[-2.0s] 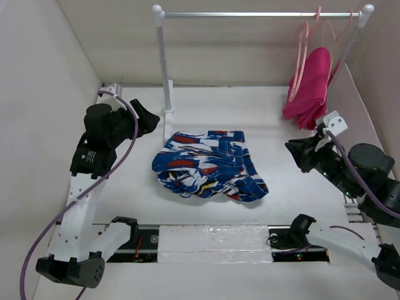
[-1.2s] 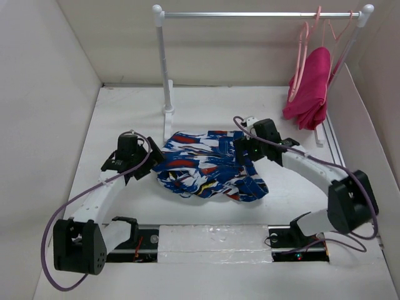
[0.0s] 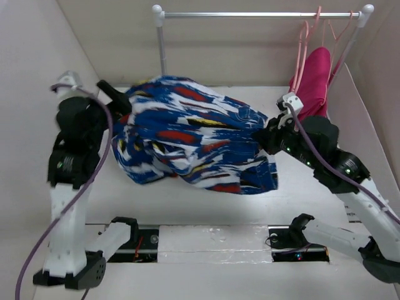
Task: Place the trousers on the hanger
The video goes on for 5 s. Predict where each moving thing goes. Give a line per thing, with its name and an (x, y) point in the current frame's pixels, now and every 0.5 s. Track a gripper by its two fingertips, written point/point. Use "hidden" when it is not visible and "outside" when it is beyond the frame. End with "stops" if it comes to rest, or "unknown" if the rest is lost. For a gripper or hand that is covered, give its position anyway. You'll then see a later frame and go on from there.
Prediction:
blue patterned trousers: (191, 136) (211, 167) (211, 167) (211, 167) (207, 167) (203, 169) (202, 169) stops
robot's left gripper: (105, 109)/(129, 94) (127, 158)/(150, 147) (133, 165)/(146, 150) (141, 155)/(142, 154) (155, 111)/(156, 110) (166, 149)/(183, 146) (138, 177)/(141, 173) (128, 183)/(131, 175) (129, 173)/(133, 165) (132, 168)/(133, 166) (87, 133)/(87, 131)
robot's right gripper: (253, 131)/(253, 131) (267, 152)/(275, 151) (234, 192)/(241, 187) (235, 186)/(246, 179) (238, 187)/(249, 182) (238, 189)/(248, 184) (240, 185)/(240, 185) (239, 184)/(239, 184) (239, 187)/(239, 187) (236, 189)/(241, 185) (251, 175)/(263, 171)

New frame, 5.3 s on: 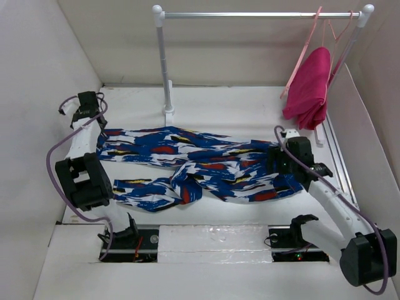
blue patterned trousers: (200, 166) (197, 166) (197, 168) (198, 171) (199, 173) (217, 165) (224, 163) stops
robot's left gripper: (94, 136)/(99, 129) (165, 130)/(176, 125) (224, 175)/(234, 178) (218, 196)/(226, 199) (217, 199)/(225, 203) (245, 184)/(255, 188) (148, 154)/(156, 149) (110, 111)/(113, 109) (122, 121)/(126, 119) (98, 107)/(102, 104) (91, 110)/(96, 106)
robot's right gripper: (266, 165)/(281, 165) (276, 154)/(291, 159) (270, 167)/(283, 171) (281, 153)/(296, 160) (280, 154)/(280, 154) (312, 114)/(326, 120) (222, 173)/(222, 173) (145, 187)/(151, 179) (133, 187)/(133, 186) (130, 183)/(130, 183) (131, 162)/(131, 162)

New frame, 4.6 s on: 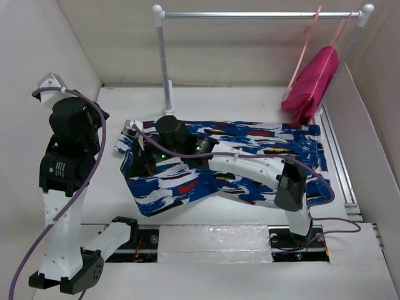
robot's left gripper: (93, 105)/(98, 102) (94, 116)/(100, 112) (120, 161)/(128, 156) (125, 187)/(132, 176) (117, 175)/(121, 164) (127, 148)/(132, 144) (125, 146)/(132, 143) (126, 151)/(132, 149) (123, 147)/(125, 147) (84, 147)/(89, 141) (102, 160)/(103, 158)
robot's right gripper: (125, 176)/(125, 176) (146, 161)/(147, 161) (169, 144)/(169, 144) (211, 187)/(216, 179) (227, 183)/(234, 174) (231, 181)/(231, 181) (227, 184)/(230, 180) (226, 183)/(229, 180) (227, 184)/(229, 181) (227, 186)/(230, 182) (227, 185)/(227, 185)

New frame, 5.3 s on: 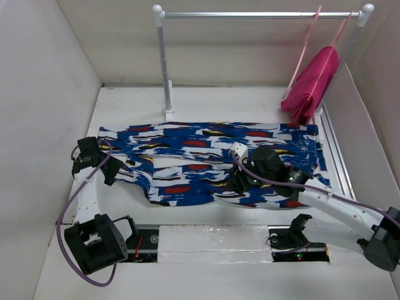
blue patterned trousers: (223, 163) (224, 162) (224, 160) (225, 160) (226, 161) (226, 161) (225, 154) (222, 145) (218, 140) (220, 140) (221, 142)
robot's left gripper: (116, 178)/(121, 168) (125, 183)/(126, 179) (94, 158)/(95, 156) (113, 152)/(114, 150) (122, 146)/(123, 145) (118, 144)/(120, 143) (108, 141)/(110, 140) (101, 134)/(103, 133) (108, 113)/(117, 109) (105, 139)/(121, 131) (130, 155)/(139, 148)
robot's right gripper: (225, 187)/(229, 181) (228, 187)/(232, 181) (251, 186)/(263, 182) (288, 177)/(299, 183) (311, 189)/(319, 201) (307, 199)/(307, 199) (325, 174)/(325, 174) (320, 132)/(320, 132) (307, 115)/(316, 120) (308, 130)/(319, 137) (302, 157)/(313, 167)

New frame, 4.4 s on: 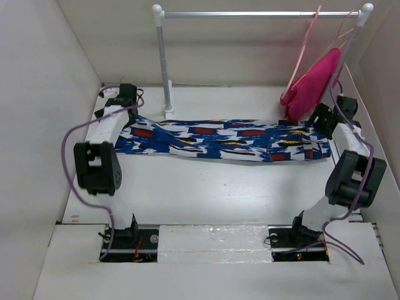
blue patterned trousers: (220, 139) (221, 142) (222, 144) (223, 152) (218, 156) (213, 159) (213, 161) (217, 162) stops
robot's left gripper: (106, 134)/(122, 127) (128, 153)/(137, 147) (136, 151)/(138, 150) (139, 173)/(142, 171) (123, 144)/(129, 138) (116, 156)/(123, 148) (119, 148)/(120, 147) (104, 151)/(106, 149) (97, 174)/(106, 160) (195, 129)/(197, 129) (208, 163)/(210, 163)
robot's right gripper: (307, 125)/(319, 132) (305, 156)/(316, 166) (302, 155)/(302, 155) (321, 173)/(322, 175) (312, 158)/(312, 158) (293, 153)/(304, 158) (291, 151)/(302, 156) (286, 157)/(296, 161) (285, 158)/(296, 162) (303, 160)/(313, 168) (324, 177)/(331, 191)

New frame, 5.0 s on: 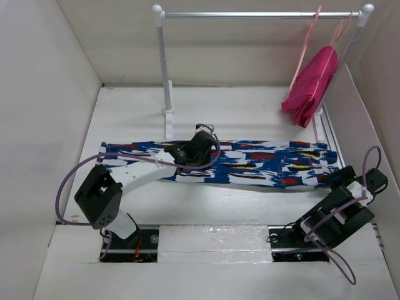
blue patterned trousers: (219, 163) (221, 164) (223, 164) (225, 166) (209, 169) (184, 172) (182, 174) (182, 174) (181, 176) (183, 175) (179, 172)
robot's left gripper: (208, 163)/(210, 163) (199, 160)/(200, 161) (211, 175)/(213, 175) (246, 194)/(248, 195) (172, 128)/(174, 127) (105, 114)/(109, 108) (148, 151)/(154, 146) (126, 166)/(129, 159) (154, 138)/(156, 137) (151, 162)/(153, 160) (157, 140)/(158, 139)
robot's right gripper: (324, 176)/(330, 191) (319, 161)/(319, 162) (321, 125)/(322, 125) (313, 121)/(314, 121) (224, 123)/(225, 122) (131, 181)/(139, 173) (193, 172)/(194, 171) (223, 191)/(223, 191) (228, 157)/(228, 157) (232, 160)/(232, 160) (226, 158)/(228, 157)

